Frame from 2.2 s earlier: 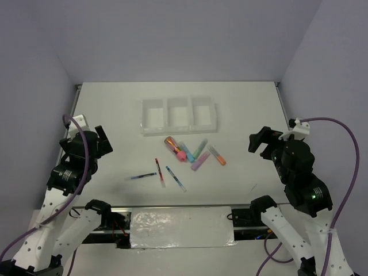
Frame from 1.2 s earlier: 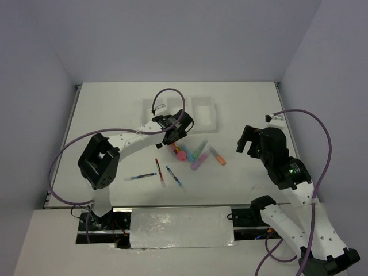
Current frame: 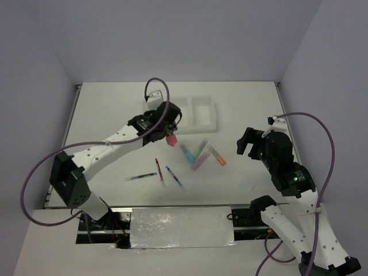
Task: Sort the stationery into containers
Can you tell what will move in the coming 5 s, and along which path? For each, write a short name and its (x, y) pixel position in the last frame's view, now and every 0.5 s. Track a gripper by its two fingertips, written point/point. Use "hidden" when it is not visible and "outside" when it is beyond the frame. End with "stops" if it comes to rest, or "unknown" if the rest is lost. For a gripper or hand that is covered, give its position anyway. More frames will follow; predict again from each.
pink-capped marker tube: (168, 132) (147, 99) (152, 108) (154, 117) stops
light blue pen: (176, 179) (176, 179) (176, 179) (176, 179) (176, 178) (177, 166) (181, 121) hidden hidden hidden (180, 116)
robot's left gripper: (160, 126)/(171, 123) (139, 92)/(149, 92) (144, 98)/(158, 97) (131, 101)/(149, 98) (98, 123)/(121, 119) (108, 142)/(129, 141) (133, 157)/(152, 157) (133, 164)/(151, 163) (133, 170)/(149, 170) (133, 172)/(151, 173) (129, 172)/(148, 169)
robot's right gripper: (238, 141)/(259, 144) (231, 141)/(251, 142) (218, 148)/(235, 146) (183, 169)/(194, 162) (174, 179)/(177, 177) (180, 154)/(180, 154) (183, 113)/(183, 113) (175, 110)/(186, 109) (176, 114)/(190, 111) (178, 132)/(191, 126) (175, 138)/(188, 132)

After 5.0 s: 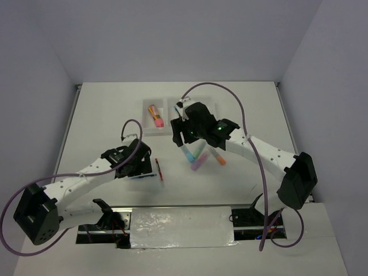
red pen: (160, 172) (160, 172) (168, 159) (177, 141) (183, 114) (185, 115) stops
dark blue pen: (141, 177) (141, 177) (141, 177) (141, 177) (141, 177) (141, 177) (141, 177) (141, 176) (147, 172) (163, 164) (156, 171)
robot's left gripper: (128, 172)/(147, 169) (100, 158)/(121, 148) (98, 160)/(120, 152) (120, 172)/(140, 166) (135, 169)/(154, 167) (135, 174)/(153, 168) (135, 186)/(147, 170) (132, 186)/(142, 170) (145, 179)/(148, 174) (164, 170)/(165, 169) (153, 176)/(154, 175)
robot's right gripper: (173, 140)/(186, 134) (154, 170)/(163, 165) (158, 164)/(159, 164) (183, 119)/(184, 119) (180, 106)/(181, 105) (172, 110)/(184, 105) (182, 108)/(197, 102) (182, 139)/(196, 132) (187, 137)/(201, 129) (192, 141)/(205, 131) (195, 143)/(209, 133)

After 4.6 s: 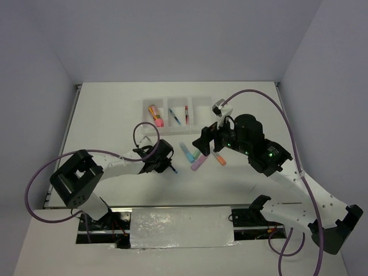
dark blue pen: (168, 163) (151, 174) hidden hidden (177, 116) (172, 117) stops
orange highlighter: (217, 155) (217, 155) (217, 155) (217, 155) (217, 155) (217, 155) (217, 155) (222, 152) (215, 125) (206, 108) (205, 117)
robot's left gripper: (165, 170)/(166, 169) (149, 176)/(151, 175) (156, 163)/(158, 163) (180, 118)/(181, 118) (176, 110)/(180, 110) (166, 116)/(180, 117) (142, 133)/(163, 134) (124, 140)/(145, 142) (115, 147)/(136, 148) (113, 146)/(135, 147) (111, 146)/(133, 146)
robot's right gripper: (193, 142)/(206, 132) (196, 142)/(211, 133) (199, 139)/(214, 131) (207, 135)/(223, 130) (208, 136)/(225, 130) (210, 149)/(227, 147) (213, 156)/(224, 154) (219, 154)/(223, 153) (214, 129)/(219, 129) (199, 104)/(208, 106) (198, 120)/(212, 123)

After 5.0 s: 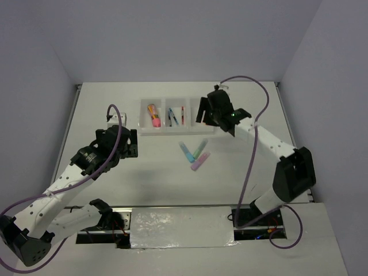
green highlighter: (200, 148) (201, 150) (201, 151) (199, 129) (198, 113) (199, 113) (199, 114) (199, 115) stops
purple highlighter: (200, 161) (202, 162) (204, 164) (206, 165) (205, 161) (203, 153) (202, 145) (200, 137) (198, 129) (196, 121) (195, 117)
robot's right gripper: (198, 118)/(213, 121) (194, 141)/(207, 144) (198, 145)/(204, 146) (198, 130)/(202, 132) (193, 102)/(208, 104) (202, 140)/(216, 141) (201, 159)/(209, 160) (199, 152)/(203, 152) (195, 107)/(200, 107) (186, 127)/(197, 123) (176, 155)/(186, 149)

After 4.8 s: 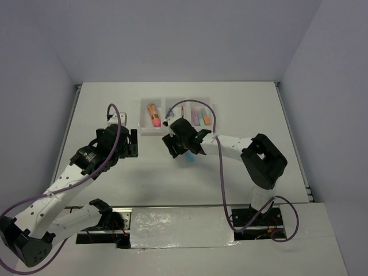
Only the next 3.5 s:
blue highlighter: (187, 152) (194, 149) (201, 148) (206, 149) (207, 141) (202, 116) stops
robot's left gripper: (112, 146)/(134, 146) (112, 146)/(134, 146) (112, 146)/(134, 146) (113, 146)/(135, 146) (113, 146)/(135, 146) (113, 146)/(134, 146) (89, 145)/(111, 139) (77, 148)/(99, 139)
robot's right gripper: (171, 152)/(181, 145) (179, 154)/(189, 148) (201, 138)/(214, 140) (207, 146)/(212, 148) (200, 125)/(203, 125) (197, 103)/(209, 102) (210, 119)/(229, 117) (251, 138)/(274, 140)

